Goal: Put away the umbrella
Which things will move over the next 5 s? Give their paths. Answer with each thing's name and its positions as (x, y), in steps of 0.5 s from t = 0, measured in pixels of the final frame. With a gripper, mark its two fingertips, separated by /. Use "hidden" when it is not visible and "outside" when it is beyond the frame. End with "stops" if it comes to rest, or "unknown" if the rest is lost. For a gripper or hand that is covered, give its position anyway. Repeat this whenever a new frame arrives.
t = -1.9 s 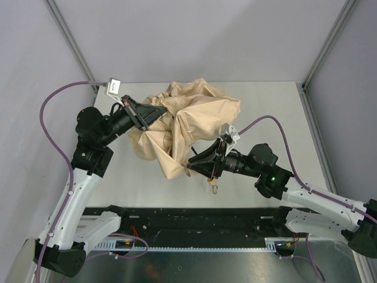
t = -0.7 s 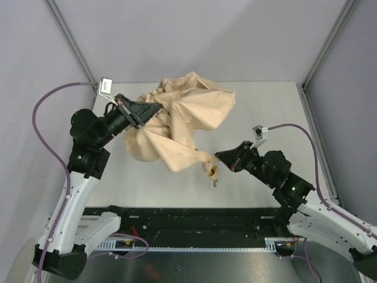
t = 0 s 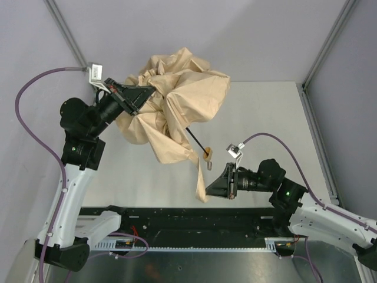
beige folding umbrella: (173, 106) (168, 110) (162, 114) (165, 120) (178, 132) (183, 133) (183, 135) (183, 137) (181, 145) (177, 154) (175, 155)
robot's left gripper: (153, 85)/(153, 86) (150, 83)/(151, 83) (146, 94)/(146, 94) (149, 94)/(149, 94) (168, 109)/(168, 109) (172, 111)/(172, 111) (174, 116)/(174, 117) (174, 112)/(174, 112) (180, 121)/(180, 121) (185, 129)/(185, 130) (185, 134)/(185, 135)
robot's right gripper: (203, 192)/(203, 192) (218, 173)/(227, 163) (168, 164)/(183, 147) (139, 157)/(142, 151) (136, 166)/(146, 149) (190, 156)/(203, 137) (189, 152)/(205, 133) (183, 165)/(200, 142) (184, 136)/(200, 119) (177, 147)/(186, 128) (170, 153)/(173, 134)

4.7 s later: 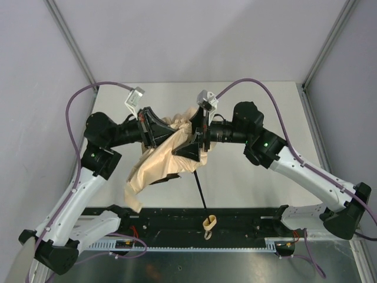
beige folding umbrella: (175, 156) (176, 154) (176, 152) (184, 150) (197, 148) (210, 146) (219, 143) (218, 145) (249, 114) (282, 81) (215, 135)
robot's left gripper: (184, 134)/(184, 134) (185, 136)/(185, 136) (185, 136)/(185, 137) (187, 137)/(187, 138) (181, 125)/(183, 141) (170, 123)/(175, 136) (185, 146)/(188, 151) (178, 142)/(179, 142) (141, 125)/(162, 130) (131, 127)/(154, 130) (125, 139)/(147, 138)
robot's right gripper: (172, 152)/(177, 132) (169, 155)/(170, 137) (180, 154)/(183, 136) (168, 155)/(167, 145) (179, 163)/(179, 157) (208, 141)/(210, 138) (218, 135)/(220, 132) (215, 141)/(215, 138) (223, 114)/(228, 112) (256, 70)/(264, 68) (197, 149)/(199, 143)

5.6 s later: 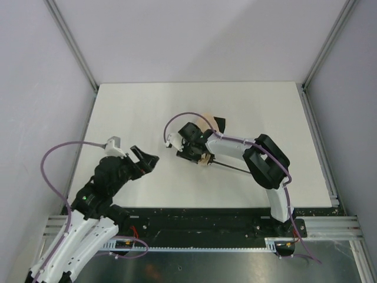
beige folding umbrella: (207, 143) (203, 146) (202, 148) (202, 148) (203, 147) (203, 147) (208, 147) (209, 147) (207, 148) (199, 150) (197, 149)
robot's left gripper: (142, 164)/(157, 156) (165, 176)/(170, 160) (173, 168)/(177, 152) (176, 162)/(180, 147) (182, 154)/(184, 147) (184, 152)/(185, 148) (184, 156)/(186, 153) (184, 157)/(186, 153) (182, 157)/(184, 153) (167, 157)/(174, 144) (167, 166)/(173, 150)
robot's right gripper: (191, 162)/(193, 156) (187, 165)/(189, 160) (185, 165)/(187, 161) (185, 165)/(186, 160) (185, 164)/(187, 160) (187, 163)/(189, 158) (190, 164)/(200, 147) (187, 172)/(193, 158) (190, 164)/(193, 158) (183, 165)/(186, 161) (182, 163)/(185, 161)

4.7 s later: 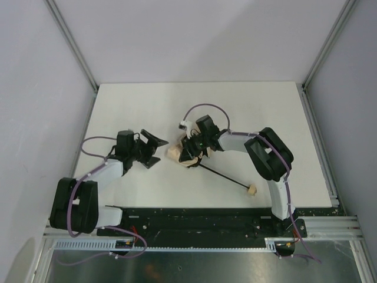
beige folding umbrella: (196, 150) (197, 147) (197, 148) (202, 148) (203, 147) (203, 147) (199, 145) (195, 143) (194, 144) (194, 145) (199, 145)
robot's left gripper: (160, 158)/(167, 143) (174, 167)/(181, 150) (178, 156)/(181, 150) (180, 155)/(181, 152) (180, 156)/(181, 153) (179, 156)/(181, 153) (175, 154)/(178, 150) (161, 161)/(170, 145) (174, 160)/(181, 145) (178, 152)/(180, 148) (180, 150)/(180, 149)
robot's right gripper: (181, 164)/(184, 161) (183, 162)/(185, 161) (183, 162)/(185, 160) (183, 161)/(189, 156) (177, 172)/(184, 158) (185, 160)/(191, 150) (182, 158)/(185, 155) (182, 159)/(184, 157) (183, 158)/(184, 158) (183, 157)/(184, 157) (183, 155)/(189, 152)

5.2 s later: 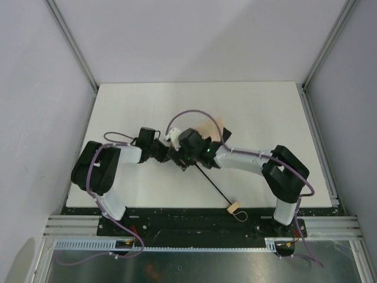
beige folding umbrella: (203, 146) (204, 146) (203, 143) (198, 143) (196, 143) (196, 147) (199, 145) (195, 145) (190, 148) (190, 151) (192, 152)
robot's left gripper: (177, 155)/(177, 155) (176, 156)/(176, 156) (171, 158)/(176, 151) (168, 159)/(177, 143) (181, 153)/(184, 147) (180, 154)/(182, 149) (178, 155)/(180, 151) (171, 157)/(178, 146) (167, 157)/(176, 141) (177, 158)/(180, 152) (177, 158)/(180, 152)
robot's right gripper: (178, 163)/(186, 152) (182, 160)/(192, 147) (185, 152)/(188, 149) (185, 153)/(187, 151) (185, 157)/(186, 157) (180, 159)/(188, 153) (179, 162)/(187, 148) (180, 156)/(181, 153) (179, 157)/(181, 157) (178, 159)/(179, 159) (176, 158)/(186, 152)

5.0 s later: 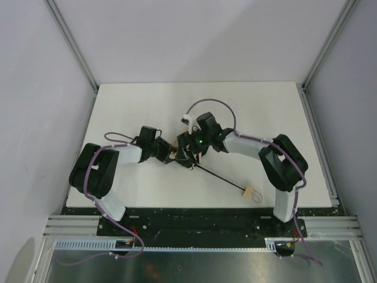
beige folding umbrella: (192, 152) (194, 151) (191, 149) (189, 148) (191, 150) (189, 152) (189, 152) (192, 149) (194, 149) (201, 149) (199, 150)
robot's left gripper: (177, 158)/(180, 152) (175, 159)/(179, 153) (165, 159)/(174, 144) (165, 158)/(174, 143) (176, 155)/(180, 147) (161, 160)/(170, 146) (168, 153)/(172, 146) (184, 137)/(184, 137) (181, 126)/(181, 126) (181, 126)/(181, 126) (185, 128)/(185, 128)
robot's right gripper: (176, 158)/(187, 151) (178, 161)/(187, 148) (178, 155)/(180, 152) (180, 156)/(181, 155) (181, 156)/(182, 156) (180, 158)/(181, 157) (180, 157)/(182, 156) (180, 155)/(185, 153) (181, 153)/(188, 151) (193, 149)/(202, 148) (197, 156)/(209, 148)

